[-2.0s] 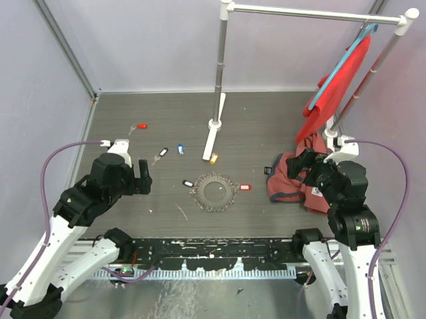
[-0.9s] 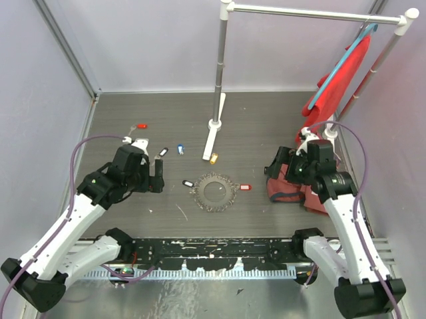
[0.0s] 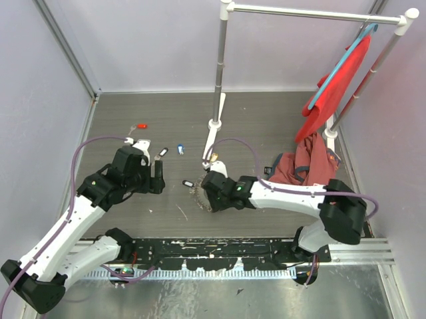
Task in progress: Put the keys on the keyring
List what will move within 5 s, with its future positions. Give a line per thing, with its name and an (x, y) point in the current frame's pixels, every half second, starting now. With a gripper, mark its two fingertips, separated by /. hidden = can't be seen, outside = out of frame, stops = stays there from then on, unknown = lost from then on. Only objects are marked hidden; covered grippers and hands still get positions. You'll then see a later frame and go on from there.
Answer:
large metal keyring disc: (214, 192) (214, 193) (215, 194) (215, 195) (217, 197) (223, 202) stops
key with black tag: (188, 184) (188, 184) (188, 184) (188, 188) (189, 197) (196, 206) stops
robot's left gripper: (143, 181)/(163, 183) (144, 181)/(164, 183) (144, 181)/(164, 183) (144, 181)/(164, 183) (145, 180)/(165, 182) (153, 176)/(172, 175) (161, 173)/(180, 173) (166, 168)/(184, 169) (157, 163)/(177, 167) stops
robot's right gripper: (214, 206)/(223, 202) (206, 206)/(214, 203) (210, 207)/(217, 205) (216, 208)/(217, 207) (225, 203)/(225, 203) (233, 213)/(240, 211) (233, 197)/(244, 196) (231, 205)/(238, 204) (227, 209)/(235, 207) (233, 209)/(244, 206) (230, 221)/(237, 218)

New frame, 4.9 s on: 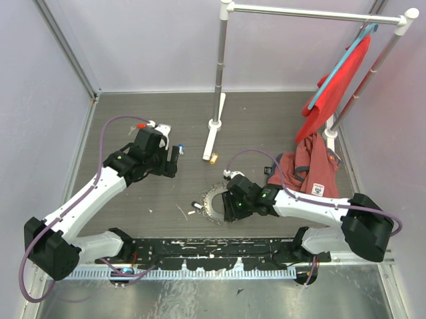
large metal keyring disc: (222, 203) (232, 199) (237, 196) (240, 194) (240, 194) (239, 194) (235, 194) (232, 195) stops
key with black tag: (196, 206) (204, 201) (208, 199) (212, 198) (211, 198) (211, 198) (209, 199) (206, 203) stops
robot's right gripper: (226, 218)/(235, 215) (238, 214)/(238, 214) (249, 207)/(257, 204) (231, 189)/(244, 188) (236, 173)/(246, 177) (232, 175)/(241, 176) (225, 177)/(228, 177) (219, 182)/(226, 180) (225, 191)/(232, 190) (228, 208)/(233, 209) (226, 211)/(231, 211)

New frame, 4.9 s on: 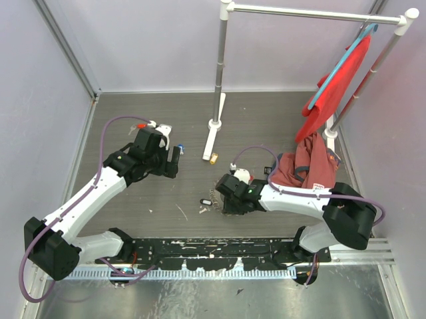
large metal keyring disc: (231, 195) (231, 195) (231, 195) (231, 195) (230, 193) (229, 192) (232, 189) (241, 182) (248, 183) (244, 183) (240, 183)
key with black tag: (206, 203) (206, 203) (206, 203) (206, 203) (208, 202) (212, 199) (219, 188) (227, 175) (236, 171) (232, 171) (227, 171)
key with red tag: (250, 178) (250, 178) (250, 178) (250, 178) hidden hidden (234, 193) hidden hidden hidden hidden
robot's left gripper: (156, 165)/(176, 169) (156, 165)/(176, 169) (156, 165)/(176, 170) (156, 165)/(176, 170) (156, 164)/(176, 169) (164, 162)/(185, 171) (183, 173)/(200, 191) (217, 180)/(224, 197) (231, 175)/(237, 187) (240, 174)/(243, 182) (243, 172)/(247, 180)
robot's right gripper: (226, 211)/(231, 211) (226, 212)/(230, 212) (228, 212)/(229, 212) (229, 210)/(230, 210) (228, 206)/(229, 206) (228, 197)/(229, 197) (238, 181)/(238, 181) (244, 175)/(245, 175) (250, 174)/(250, 174) stops

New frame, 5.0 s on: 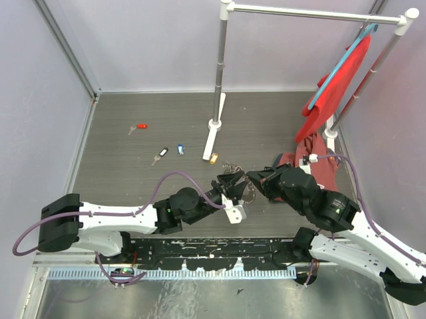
large metal keyring disc: (240, 183) (242, 182) (244, 181) (238, 178) (225, 193) (211, 212) (206, 217) (213, 221) (209, 222) (208, 213) (209, 209)
key with black tag: (227, 171) hidden hidden hidden hidden (206, 195) hidden hidden (208, 206) (206, 197) hidden
key with red tag: hidden hidden hidden (241, 187) (230, 202) (216, 220) (208, 225) hidden hidden (208, 226) (213, 221)
robot's left gripper: (243, 172)/(247, 180) (244, 172)/(245, 175) (247, 172)/(247, 172) (241, 170)/(241, 170) (222, 191)/(222, 191) (210, 206)/(210, 206) (204, 203)/(204, 203) (208, 210)/(208, 210) (208, 207)/(208, 207) (206, 205)/(206, 205) (205, 199)/(205, 199)
robot's right gripper: (249, 174)/(249, 174) (248, 174)/(248, 174) (250, 172)/(250, 172) (253, 167)/(256, 175) (261, 162)/(268, 163) (227, 183)/(232, 177) (224, 198)/(226, 190) (214, 216)/(214, 206) (216, 207)/(216, 195) (213, 207)/(212, 196) (210, 206)/(209, 196)

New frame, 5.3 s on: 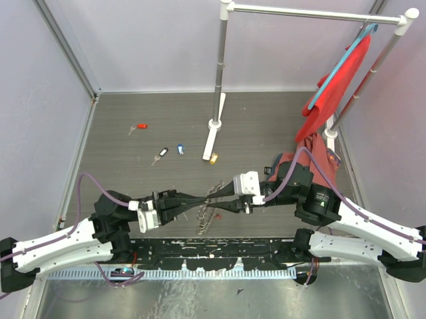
large metal keyring disc: (210, 208) (208, 212) (207, 209) (207, 205) (207, 205) (207, 205) (207, 205) (206, 207) (204, 209) (197, 212) (199, 210)
key with black tag: hidden (207, 195) (204, 193) (201, 192) (201, 191) (201, 190) (202, 189) hidden (197, 195) hidden hidden
key with red tag: (218, 216) (212, 229) (211, 225) (210, 222) hidden hidden hidden (204, 223) (209, 221) (193, 226) (201, 222)
robot's left gripper: (207, 199)/(207, 199) (206, 200)/(206, 200) (200, 195)/(202, 203) (199, 195)/(200, 201) (199, 190)/(200, 195) (200, 191)/(201, 198) (203, 193)/(204, 200) (205, 196)/(205, 196) (202, 199)/(202, 199) (199, 200)/(199, 200) (197, 202)/(197, 202)
robot's right gripper: (208, 204)/(207, 197) (208, 200)/(208, 200) (209, 200)/(209, 200) (208, 196)/(208, 196) (206, 195)/(206, 195) (207, 195)/(207, 195) (206, 196)/(206, 196) (206, 195)/(206, 195) (211, 201)/(211, 189) (208, 203)/(208, 193) (203, 205)/(203, 195)

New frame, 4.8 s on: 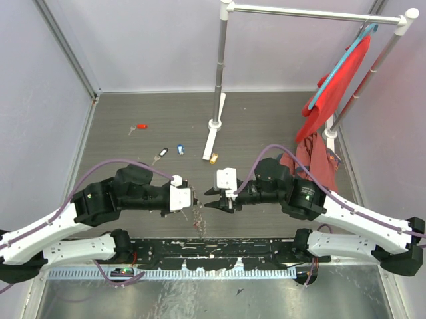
large metal keyring disc: (197, 211) (203, 208) (197, 210) (204, 207) (204, 201) (203, 200) (206, 203) stops
key with black tag: hidden hidden hidden (197, 194) (202, 188) (203, 186) (201, 188) (200, 189) (203, 188) hidden hidden
key with red tag: (197, 225) (210, 217) (195, 225) (202, 219) (191, 209) (201, 210) (213, 218) (215, 217) (203, 218) (213, 220) (214, 219)
robot's left gripper: (197, 202)/(197, 202) (197, 201)/(197, 201) (196, 200)/(196, 200) (181, 190)/(182, 194) (188, 185)/(190, 191) (196, 179)/(198, 189) (202, 184)/(204, 193) (204, 185)/(205, 193) (206, 188)/(206, 194) (207, 191)/(208, 194) (207, 193)/(207, 193)
robot's right gripper: (205, 204)/(205, 194) (200, 203)/(200, 194) (198, 199)/(198, 199) (206, 196)/(206, 196) (207, 188)/(207, 188) stops

